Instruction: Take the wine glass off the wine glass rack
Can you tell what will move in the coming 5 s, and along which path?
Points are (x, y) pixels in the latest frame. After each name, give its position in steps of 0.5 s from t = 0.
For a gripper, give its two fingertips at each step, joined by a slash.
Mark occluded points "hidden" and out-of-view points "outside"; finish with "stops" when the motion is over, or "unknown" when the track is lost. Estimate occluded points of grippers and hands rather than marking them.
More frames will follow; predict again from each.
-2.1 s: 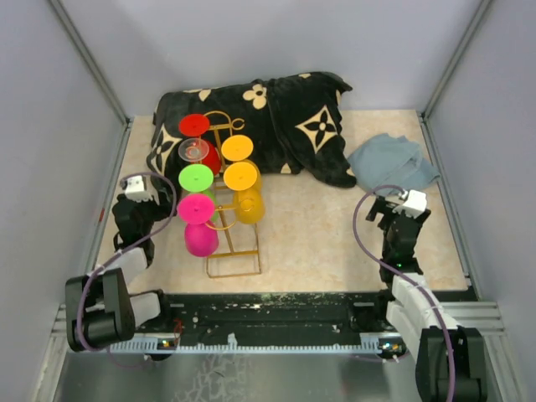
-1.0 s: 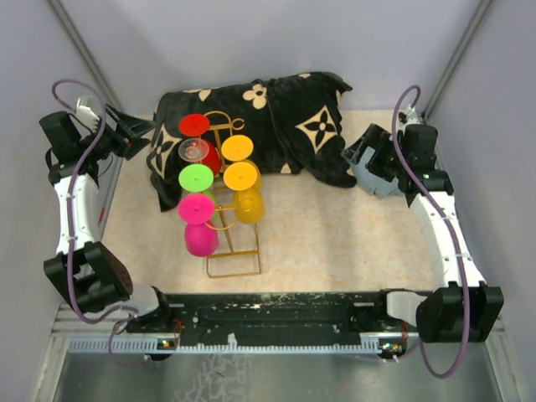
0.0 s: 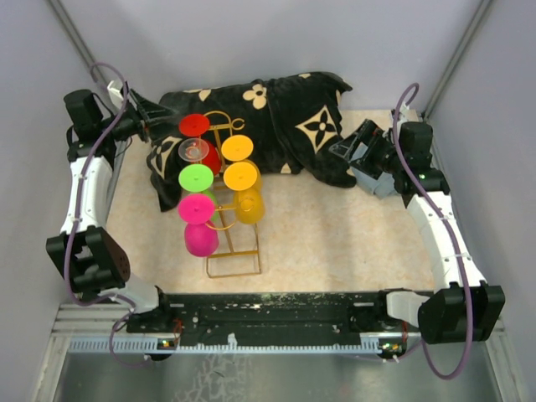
red wine glass: (202, 147) (201, 147) (199, 147) (200, 147) (202, 147) (201, 143) (198, 141) (196, 142) (190, 142) (169, 128) (152, 59)
robot's left gripper: (181, 126)/(180, 112) (182, 126)/(181, 118) (182, 126)/(182, 124) (184, 129)/(183, 126) (183, 127)/(183, 126) (182, 125)/(182, 125) (177, 122)/(177, 122) (172, 125)/(172, 125) (170, 125)/(170, 125) (140, 116)/(140, 116) (127, 57)/(127, 57)
robot's right gripper: (331, 148)/(351, 162) (331, 148)/(351, 161) (331, 147)/(351, 161) (331, 146)/(351, 159) (331, 146)/(350, 159) (331, 147)/(350, 160) (331, 147)/(350, 161) (331, 147)/(350, 161) (330, 151)/(349, 165) (331, 151)/(350, 164) (329, 125)/(349, 135)

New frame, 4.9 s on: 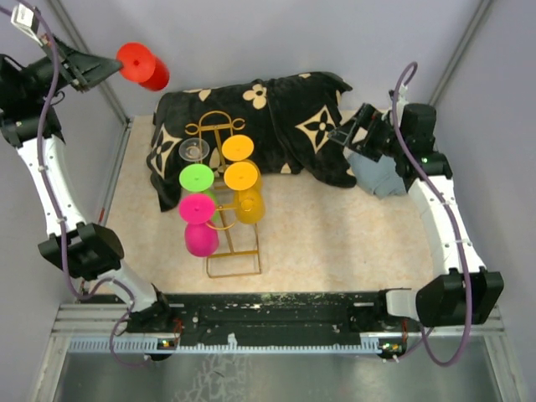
red wine glass: (145, 68) (192, 66) (237, 74) (286, 101) (308, 125) (321, 150) (328, 162) (338, 166) (353, 151) (415, 163) (392, 187)
robot's left gripper: (121, 63)/(121, 63) (180, 81)/(180, 81) (207, 108)/(207, 108) (248, 130)/(248, 130) (263, 146)/(263, 146) (276, 165)/(276, 165) (279, 174)/(279, 174) (291, 158)/(280, 181) (249, 65)/(241, 114) (158, 45)/(176, 59) (153, 78)/(174, 85)
robot's right gripper: (329, 134)/(349, 145) (324, 109)/(344, 115) (322, 81)/(338, 82) (325, 82)/(332, 78) (335, 123)/(338, 109) (336, 149)/(337, 134) (337, 169)/(335, 159) (340, 178)/(339, 178) (356, 130)/(356, 129) (407, 150)/(408, 151) (375, 185)/(376, 185)

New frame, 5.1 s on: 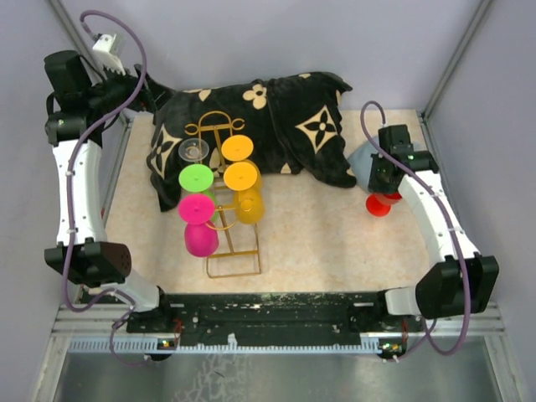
red wine glass: (384, 193) (384, 200) (382, 204) stops
robot's left gripper: (154, 86)/(175, 92) (152, 88)/(174, 94) (153, 90)/(175, 96) (156, 92)/(175, 93) (170, 140)/(176, 124) (172, 156)/(174, 142) (175, 158)/(176, 145) (179, 158)/(179, 148) (184, 155)/(184, 147) (184, 153)/(184, 147) (183, 150)/(183, 149)
robot's right gripper: (375, 191)/(376, 191) (371, 202)/(372, 202) (365, 201)/(377, 203) (368, 161)/(391, 167) (364, 153)/(388, 160) (363, 155)/(386, 161) (362, 159)/(386, 165) (361, 159)/(386, 165) (358, 159)/(388, 167) stops

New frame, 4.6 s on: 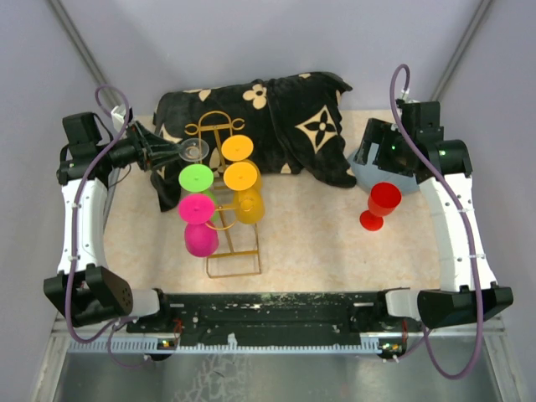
clear wine glass: (198, 166) (198, 166) (197, 166) (196, 166) (190, 164) (183, 155) (183, 117) (183, 78) (202, 58) (243, 74) (274, 108)
robot's left gripper: (184, 153)/(184, 148) (183, 149)/(183, 149) (183, 148)/(183, 148) (182, 147)/(182, 147) (175, 145)/(175, 145) (165, 143)/(165, 143) (139, 95)/(139, 95) (150, 72)/(150, 72) (193, 74)/(193, 74) (227, 96)/(227, 96) (245, 137)/(245, 137)
robot's right gripper: (356, 158)/(387, 166) (355, 161)/(386, 168) (354, 162)/(386, 170) (354, 164)/(386, 172) (354, 165)/(386, 172) (353, 165)/(385, 172) (351, 164)/(383, 172) (346, 158)/(377, 165) (333, 98)/(361, 107) (318, 87)/(338, 99) (362, 84)/(378, 96)

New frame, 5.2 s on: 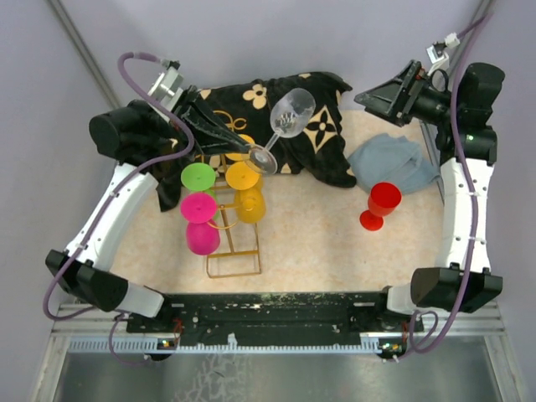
clear wine glass: (285, 126) (306, 137) (304, 100) (299, 117) (321, 138) (336, 158) (341, 178) (344, 182) (345, 183) stops
robot's left gripper: (250, 147)/(250, 147) (268, 155)/(268, 155) (276, 129)/(276, 129) (272, 161)/(272, 161) (283, 177)/(283, 177) (294, 199)/(294, 199) (295, 211)/(295, 211) stops
robot's right gripper: (356, 97)/(366, 107) (355, 105)/(360, 107) (354, 108)/(362, 113) (356, 109)/(368, 116) (359, 109)/(377, 117) (373, 110)/(398, 116) (371, 139)/(396, 143) (363, 145)/(387, 148) (358, 153)/(378, 155) (348, 168)/(363, 169) (350, 175)/(351, 175)

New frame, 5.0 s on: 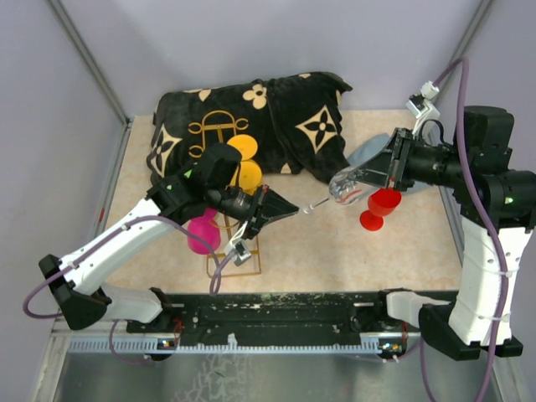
clear wine glass: (346, 188) (347, 173) (356, 146) (371, 137) (355, 162) (346, 181) (347, 192) (348, 203) stops
robot's left gripper: (298, 213)/(298, 213) (311, 185)/(301, 201) (312, 172)/(303, 190) (279, 17)/(303, 59) outside/(219, 12) (163, 2)/(213, 21) (165, 5)/(213, 25) (165, 6)/(213, 26) (163, 17)/(210, 36) (108, 75)/(150, 76) (151, 153)/(160, 136)
robot's right gripper: (351, 175)/(351, 175) (354, 161)/(355, 161) (365, 137)/(366, 137) (388, 108)/(389, 108) (347, 129)/(348, 129) (339, 181)/(341, 181) (338, 186)/(339, 187) (339, 189)/(341, 189) (337, 170)/(349, 172) (348, 142)/(365, 145) (343, 150)/(360, 151)

